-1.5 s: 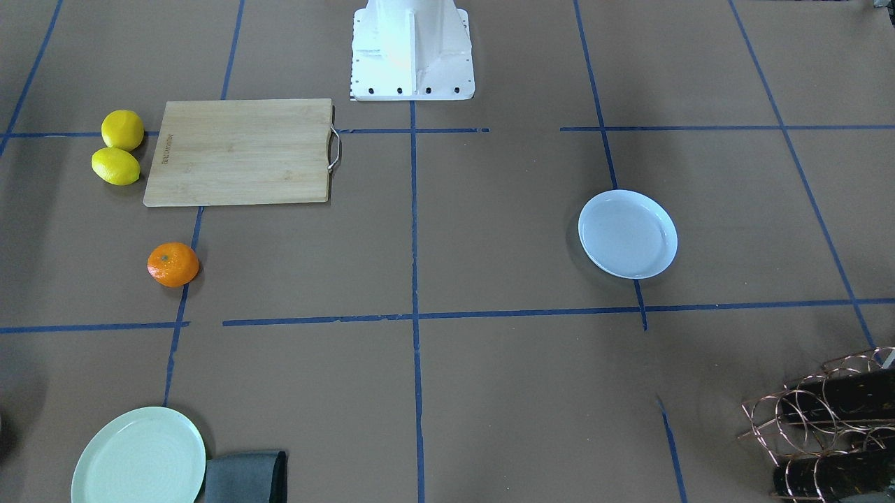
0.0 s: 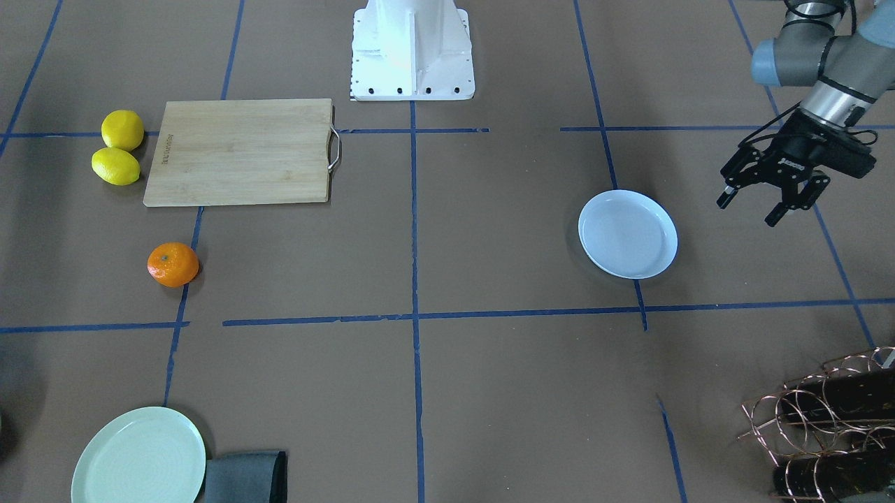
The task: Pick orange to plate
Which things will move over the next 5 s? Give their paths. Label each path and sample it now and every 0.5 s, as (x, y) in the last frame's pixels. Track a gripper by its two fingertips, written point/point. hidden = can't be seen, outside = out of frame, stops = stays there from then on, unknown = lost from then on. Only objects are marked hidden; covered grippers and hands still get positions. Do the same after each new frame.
pale blue plate: (628, 233) (628, 233) (628, 233) (622, 234) (590, 240) (558, 245) (514, 251) (447, 256) (407, 260) stops
robot's left gripper: (767, 225)/(722, 208) (717, 237)/(677, 229) (694, 251)/(673, 247) (686, 254)/(669, 251) (671, 252)/(670, 251) (645, 242)/(644, 241) (553, 270)/(552, 270) (464, 271)/(463, 270) (460, 266)/(452, 264) (483, 266)/(447, 259) (588, 250)/(536, 231)

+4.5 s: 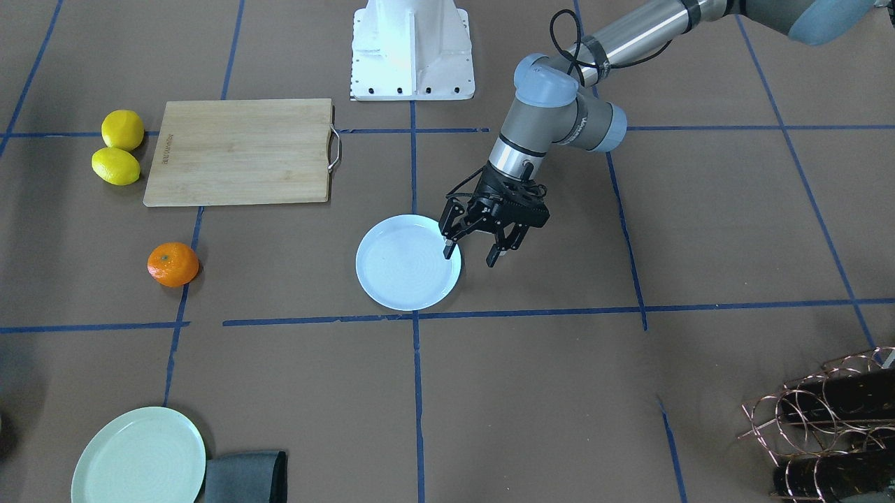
robot's left gripper: (483, 266)/(447, 258) (589, 250)/(537, 230) (826, 249)/(762, 221) outside outside outside stops
robot's right gripper: outside outside outside outside outside outside (119, 236)/(56, 260) (187, 245)/(128, 262) (196, 247)/(139, 261) (197, 254)/(142, 271) (192, 261)/(138, 277)

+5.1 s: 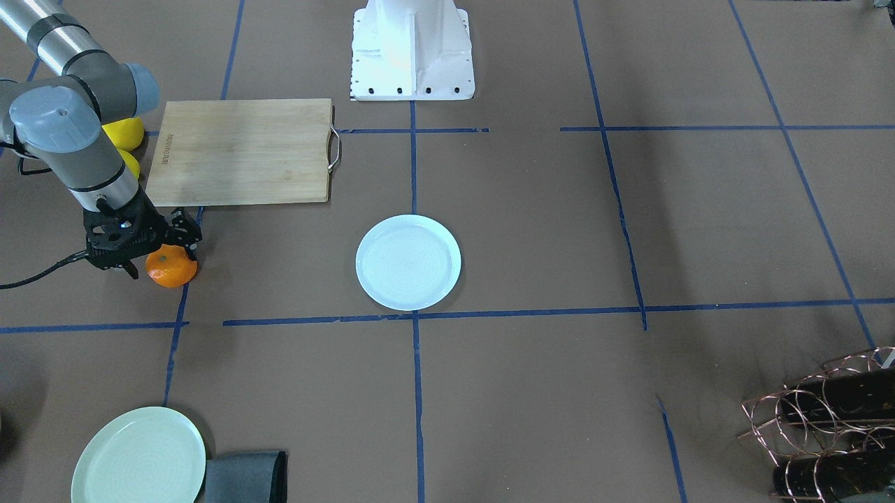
orange: (173, 264) (181, 261) (192, 258) (311, 249) (393, 246) (405, 254) stops
robot's right gripper: (193, 260)/(139, 277) (201, 258)/(151, 274) (216, 256)/(174, 269) (342, 232)/(298, 241) (423, 249)/(381, 253) (432, 256)/(392, 258) (427, 260)/(387, 261) (441, 257)/(390, 260) (358, 263)/(295, 276) (93, 278)/(13, 311) outside

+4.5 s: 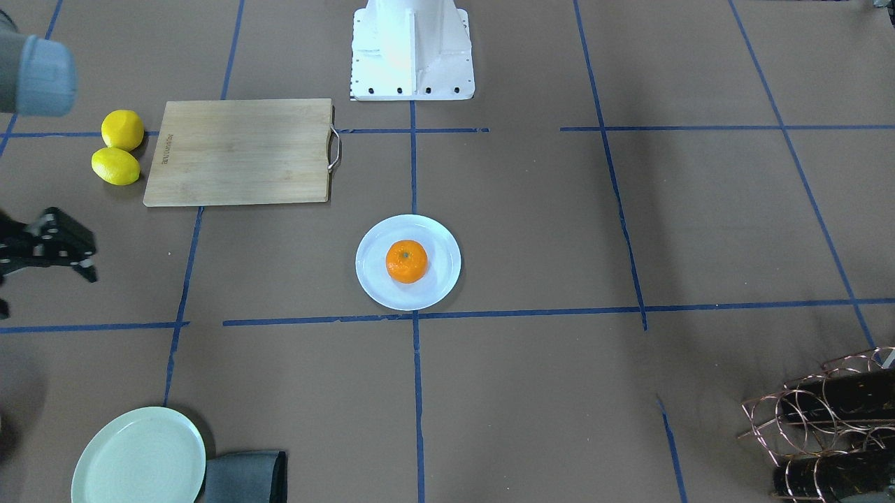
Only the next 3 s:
robot's right gripper: (91, 278)/(11, 311) outside outside outside outside stops

